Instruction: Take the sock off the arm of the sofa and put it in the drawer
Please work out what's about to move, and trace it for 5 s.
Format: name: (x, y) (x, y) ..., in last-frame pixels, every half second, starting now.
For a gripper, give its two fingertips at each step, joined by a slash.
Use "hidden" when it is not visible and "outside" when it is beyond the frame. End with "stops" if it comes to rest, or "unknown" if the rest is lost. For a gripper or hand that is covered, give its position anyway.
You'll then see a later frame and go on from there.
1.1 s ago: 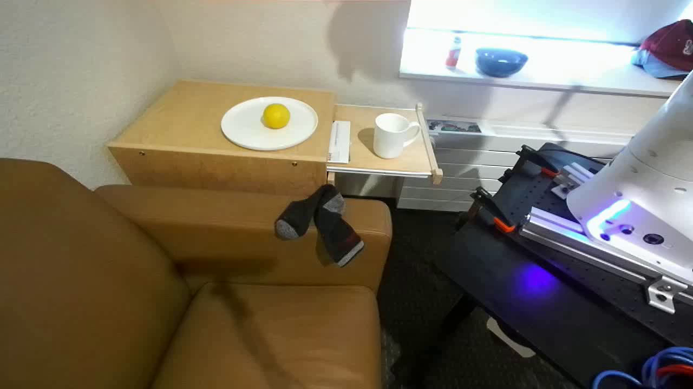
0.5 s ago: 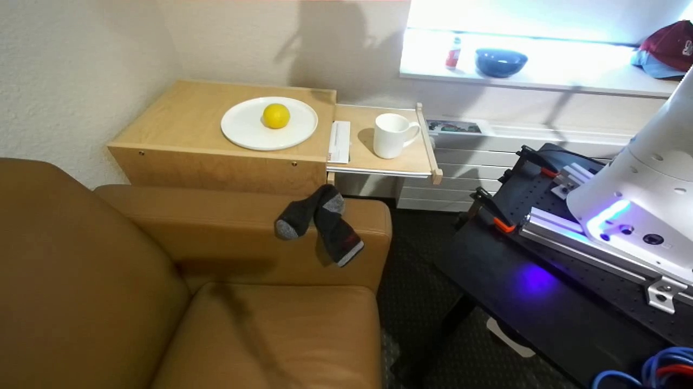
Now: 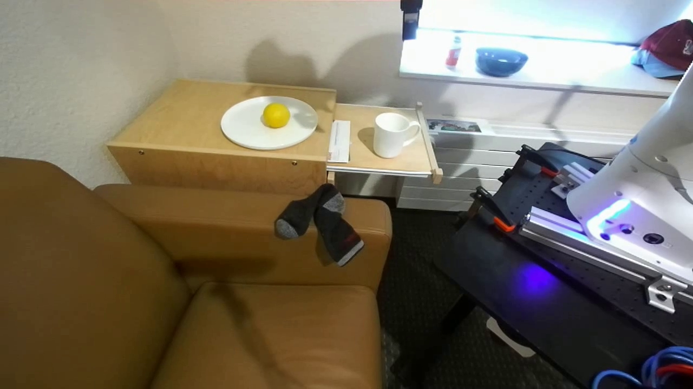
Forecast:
dark grey sock: (322, 221) (322, 221) (322, 221) (322, 221) (322, 221) (322, 221) (322, 221) (321, 221) (319, 221) (340, 181) (360, 160)
gripper: (411, 19)/(410, 38) (374, 80)/(366, 96) (366, 157)/(357, 178) (362, 167)/(348, 191) (349, 182)/(326, 209) (347, 184)/(320, 209) (346, 194)/(314, 210) (333, 202)/(312, 211) (318, 204)/(313, 206) (343, 154)/(339, 156) (363, 135)/(359, 135)

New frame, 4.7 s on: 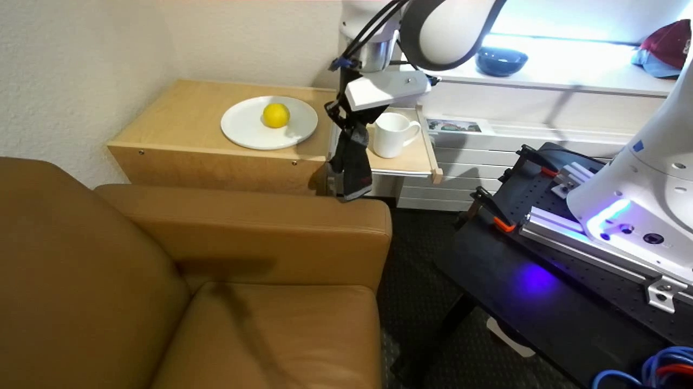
dark grey sock: (350, 163) (365, 159) (402, 132) (420, 114) (424, 103) (426, 98) (424, 102) (416, 105) (399, 111) (382, 116) (382, 116)
gripper: (354, 139)/(350, 140) (369, 136)/(365, 137) (421, 109)/(417, 108) (441, 85)/(437, 83) (441, 83)/(437, 81) (450, 97)/(448, 94) (445, 105)/(444, 103) (437, 104)/(436, 102) (419, 104)/(419, 103) (396, 126)/(397, 125) (397, 127)/(398, 126)

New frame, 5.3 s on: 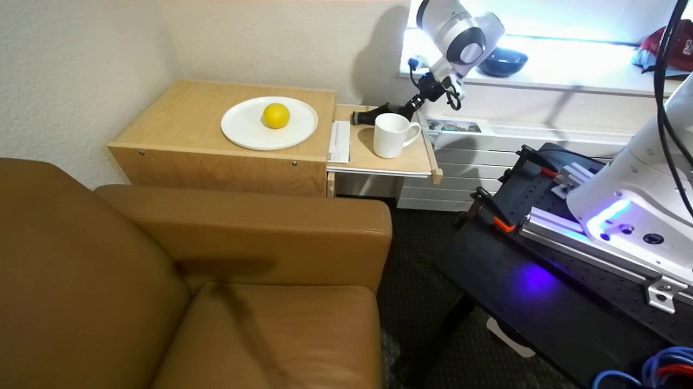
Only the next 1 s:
gripper: (396, 126)/(399, 123) (409, 105)/(412, 100) (446, 67)/(437, 60)

